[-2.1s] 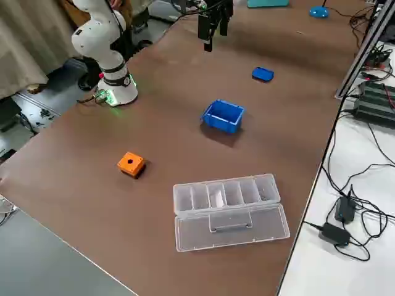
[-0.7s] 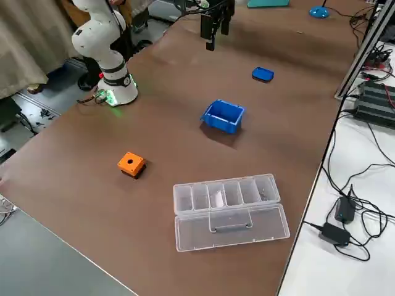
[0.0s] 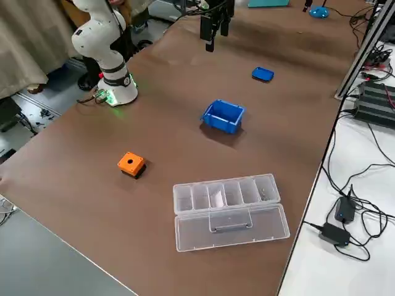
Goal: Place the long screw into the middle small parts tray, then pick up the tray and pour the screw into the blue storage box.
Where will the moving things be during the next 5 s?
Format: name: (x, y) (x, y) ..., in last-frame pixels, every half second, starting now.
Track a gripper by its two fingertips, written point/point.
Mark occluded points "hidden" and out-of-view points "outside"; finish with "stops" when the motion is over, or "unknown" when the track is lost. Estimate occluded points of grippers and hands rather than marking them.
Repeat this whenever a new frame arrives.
long screw: (300, 32) (300, 32) (300, 32) (300, 32) (300, 32) (299, 33) (301, 31) (303, 28) (304, 25) hidden hidden
left gripper: (209, 51)/(224, 35) (210, 51)/(224, 36) (210, 52)/(225, 36) (211, 52)/(225, 36) (214, 53)/(228, 37) (225, 57)/(236, 41) (231, 60)/(241, 43) (236, 62)/(244, 45) (240, 64)/(248, 47) (246, 66)/(255, 50) (252, 71)/(261, 54)
right gripper: (304, 12)/(306, 9) (301, 22)/(303, 19) (299, 28)/(302, 25) (299, 31)/(301, 28) (298, 33)/(300, 31) (299, 34)/(300, 32) (300, 32)/(301, 30) (302, 29)/(303, 27) (304, 26)/(305, 24) (289, 28)/(291, 26) (280, 37)/(281, 35)

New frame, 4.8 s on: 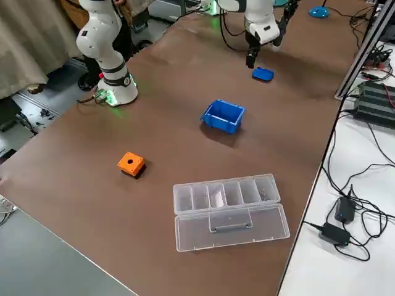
left gripper: (250, 67)/(259, 51) (255, 76)/(264, 59) (254, 80)/(264, 63) (254, 84)/(265, 67) (254, 84)/(266, 67) (255, 82)/(267, 66) stops
right gripper: (281, 30)/(282, 28) (278, 48)/(279, 46) (274, 57)/(275, 55) (269, 67)/(271, 65) (270, 66)/(272, 64) (273, 64)/(274, 61) (286, 35)/(288, 32) (299, 7)/(301, 4) outside outside outside

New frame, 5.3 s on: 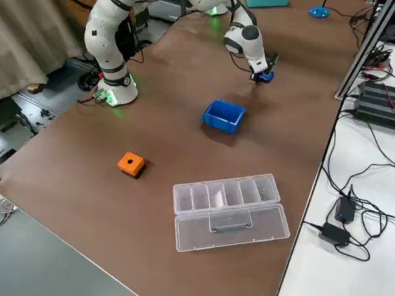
small blue parts tray: (263, 74) (263, 74) (263, 74) (264, 74) (268, 71) (273, 68) (274, 67) (271, 70) (260, 85) (249, 95) (238, 102)
left gripper: (255, 81)/(267, 67) (256, 80)/(266, 68) (257, 80)/(266, 69) (259, 79)/(265, 71) (262, 77)/(269, 69) (266, 74)/(273, 66) (268, 73)/(275, 65) (265, 75)/(272, 67) (254, 91)/(261, 83) (243, 101)/(250, 93) (233, 108)/(239, 99)

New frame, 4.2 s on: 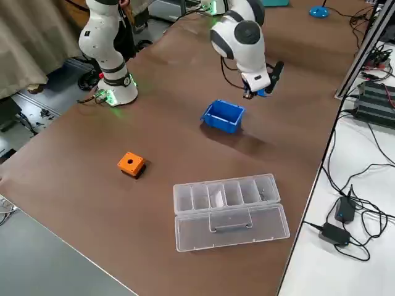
small blue parts tray: (256, 91) (245, 98) (234, 105) (228, 108) (226, 110) (225, 111) (225, 110) (226, 109) (226, 108) (225, 105) (225, 103)
left gripper: (249, 97)/(257, 89) (239, 104)/(246, 95) (229, 111)/(235, 102) (224, 114)/(229, 105) (224, 114)/(228, 105) (224, 114)/(228, 105) (225, 112)/(229, 104) (226, 111)/(230, 103) (227, 109)/(231, 101) (227, 106)/(230, 98) (226, 103)/(230, 96)

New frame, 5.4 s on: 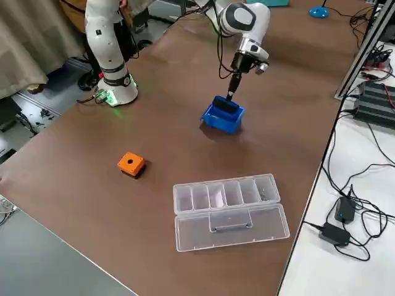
small blue parts tray: (226, 104) (225, 105) (229, 97) (241, 74) (254, 63) (268, 59) (271, 61) (270, 63) (269, 65) stops
left gripper: (226, 104)/(230, 97) (225, 104)/(229, 97) (229, 95)/(233, 89) (241, 74)/(245, 68) (253, 64)/(257, 58) (266, 62)/(270, 55) (269, 63)/(273, 57) (270, 67)/(274, 59) (273, 71)/(278, 59) (276, 74)/(282, 59) (272, 63)/(279, 48)

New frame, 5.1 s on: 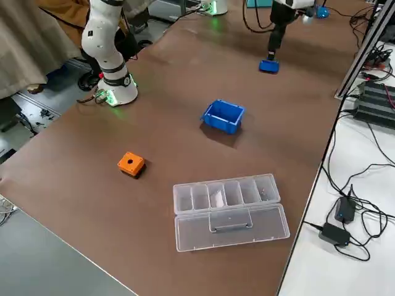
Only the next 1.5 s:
left gripper: (270, 60)/(278, 45) (254, 55)/(263, 40) (238, 50)/(249, 35) (225, 46)/(237, 31)

